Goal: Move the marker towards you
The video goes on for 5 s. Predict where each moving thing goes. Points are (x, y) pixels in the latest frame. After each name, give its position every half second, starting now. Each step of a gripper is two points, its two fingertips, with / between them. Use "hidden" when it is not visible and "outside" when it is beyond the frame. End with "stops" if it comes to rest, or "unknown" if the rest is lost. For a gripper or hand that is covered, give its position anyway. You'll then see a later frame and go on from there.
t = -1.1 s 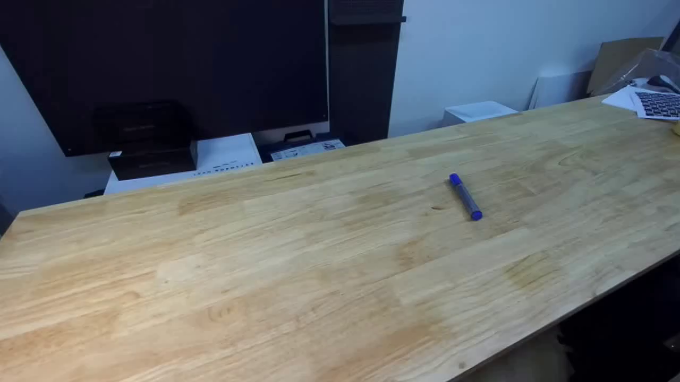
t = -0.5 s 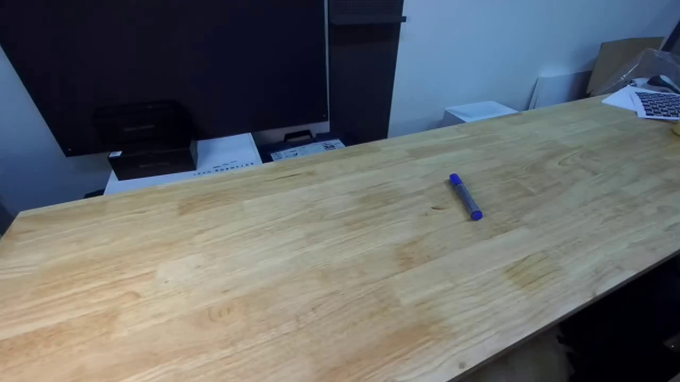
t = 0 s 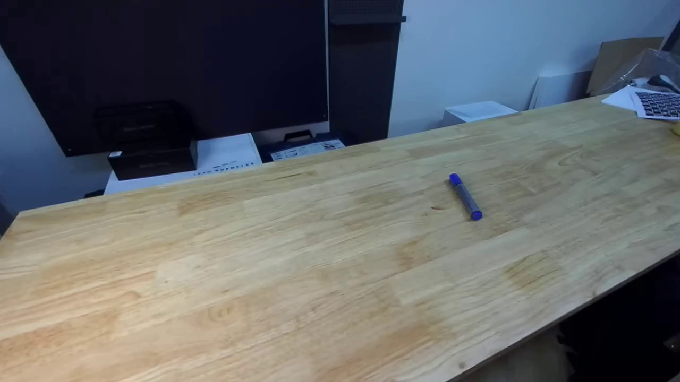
blue-capped marker: (465, 196) (465, 196) (465, 196) (465, 196) (465, 196) (465, 196) (470, 196) (474, 195) (473, 190) (475, 173) (494, 176)
gripper: outside outside (579, 100)/(532, 108) (546, 113)/(502, 121) (500, 148)/(450, 147) (508, 187)/(456, 184) (516, 204)/(466, 201) (495, 205)/(469, 203) (480, 199)/(470, 198) (482, 175)/(472, 177) (503, 178)/(498, 183)

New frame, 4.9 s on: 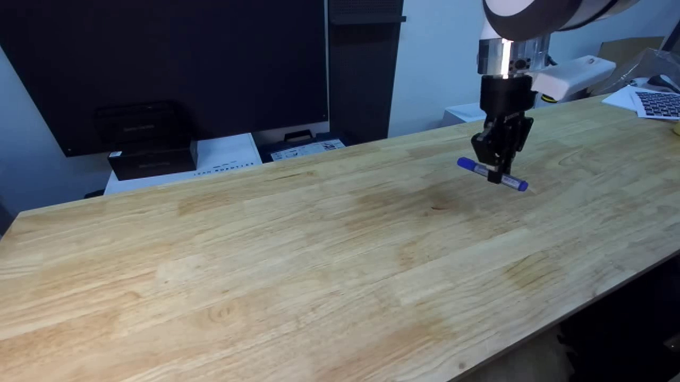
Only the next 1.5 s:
blue-capped marker: (492, 174) (508, 189) (512, 204) (511, 211)
gripper: (501, 177)/(494, 181) (518, 189)/(517, 195) (522, 186)/(526, 203) (511, 161)/(512, 188)

